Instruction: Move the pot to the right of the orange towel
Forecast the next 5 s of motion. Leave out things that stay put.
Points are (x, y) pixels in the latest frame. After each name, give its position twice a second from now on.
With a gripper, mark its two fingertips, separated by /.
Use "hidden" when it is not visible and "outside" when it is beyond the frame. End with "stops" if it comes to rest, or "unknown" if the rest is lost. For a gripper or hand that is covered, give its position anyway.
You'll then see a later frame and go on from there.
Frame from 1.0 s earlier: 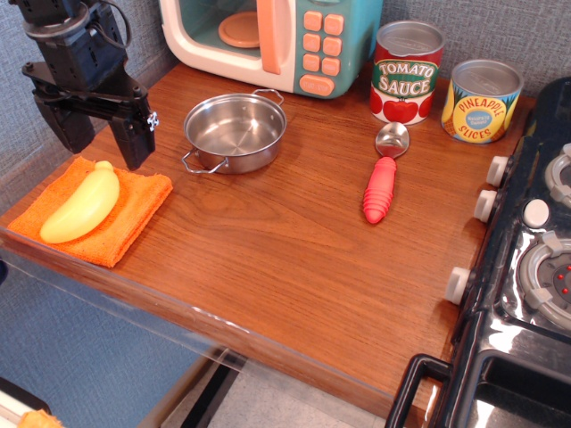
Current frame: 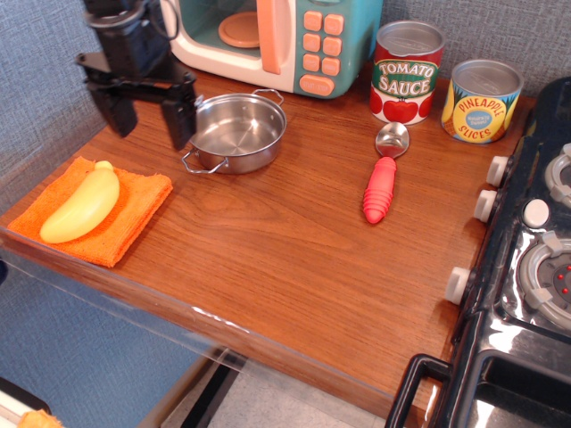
steel pot: (235, 133) (235, 133) (235, 133) (240, 134) (255, 139) (268, 173) (280, 207) (266, 219) (252, 231) stops
black robot gripper: (125, 135)/(181, 147) (159, 96)/(213, 104) (178, 120)/(228, 126) (189, 136)/(228, 145) (204, 148)/(216, 149) (212, 180)/(224, 183) (220, 212)/(232, 217) (204, 214)/(223, 221) (188, 215)/(214, 225) (163, 171)/(216, 194) (142, 148)/(196, 169)

